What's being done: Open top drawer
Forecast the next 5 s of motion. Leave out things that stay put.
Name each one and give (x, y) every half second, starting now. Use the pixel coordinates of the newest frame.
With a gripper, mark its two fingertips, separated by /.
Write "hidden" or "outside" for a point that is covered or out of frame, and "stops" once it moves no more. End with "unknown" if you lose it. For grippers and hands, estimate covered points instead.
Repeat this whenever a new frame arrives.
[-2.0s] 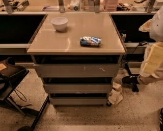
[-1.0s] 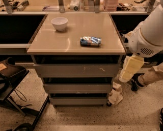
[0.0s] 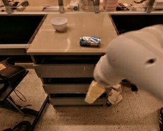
robot gripper with yellow padded fingers: (101, 58)/(88, 102) (99, 62)/(86, 104) (97, 66)/(83, 106) (91, 74)/(79, 110) (91, 73)/(79, 109) (100, 70)/(87, 103) (115, 65)/(96, 94) (113, 64)/(96, 92) (112, 62)/(96, 90) (110, 60)/(95, 88) (107, 59)/(94, 84)

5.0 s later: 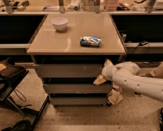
robot gripper with yellow padded fingers: (107, 59)/(94, 84) (107, 59)/(94, 83) (104, 56)/(92, 79) (103, 56)/(92, 77) (101, 58)/(93, 73) (100, 60)/(93, 74) (98, 63)/(93, 75) (97, 63)/(93, 72) (95, 65)/(93, 69) (94, 66)/(93, 69) (94, 66)/(92, 69)

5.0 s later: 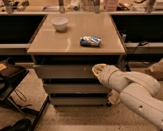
robot gripper with yellow padded fingers: (94, 66)/(92, 69) (97, 63)/(90, 72) (105, 55)/(85, 82) (114, 50)/(92, 81) (110, 50)/(91, 81) (107, 51)/(92, 82) (107, 51)/(94, 83) (109, 49)/(97, 82) (109, 49)/(98, 82) (107, 49)/(97, 83) (102, 52)/(92, 85)

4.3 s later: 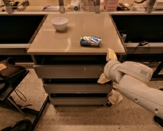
robot gripper with yellow padded fingers: (108, 49)/(98, 82) (104, 51)/(94, 84) (99, 53)/(90, 86) (95, 57)/(87, 88) (94, 63)/(87, 92) (93, 67)/(87, 94) (95, 66)/(88, 94) (97, 65)/(90, 93) (108, 59)/(100, 84) (108, 56)/(100, 82) (109, 55)/(101, 80)

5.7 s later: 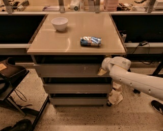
gray top drawer: (77, 68) (77, 68) (77, 68) (77, 68) (77, 68) (77, 69) (77, 69) (77, 69) (77, 70) stops
robot gripper with yellow padded fingers: (108, 54)/(98, 75) (106, 56)/(98, 75) (103, 59)/(98, 75) (103, 60)/(99, 75) (104, 62)/(99, 76) (104, 63)/(100, 76) (104, 63)/(100, 76) (104, 65)/(100, 78) (104, 66)/(100, 80) (104, 67)/(100, 81) (104, 68)/(100, 82)

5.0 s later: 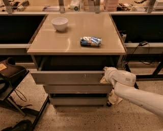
gray top drawer: (77, 71) (77, 71) (77, 72) (77, 73) (77, 74) (76, 75) (76, 75) stops
robot gripper with yellow padded fingers: (104, 68)/(100, 82) (104, 69)/(100, 83) (104, 71)/(101, 84) (104, 72)/(101, 86) (104, 75)/(101, 89) (104, 76)/(102, 90) (104, 78)/(102, 92) (104, 79)/(102, 92) (104, 80)/(101, 93) stops

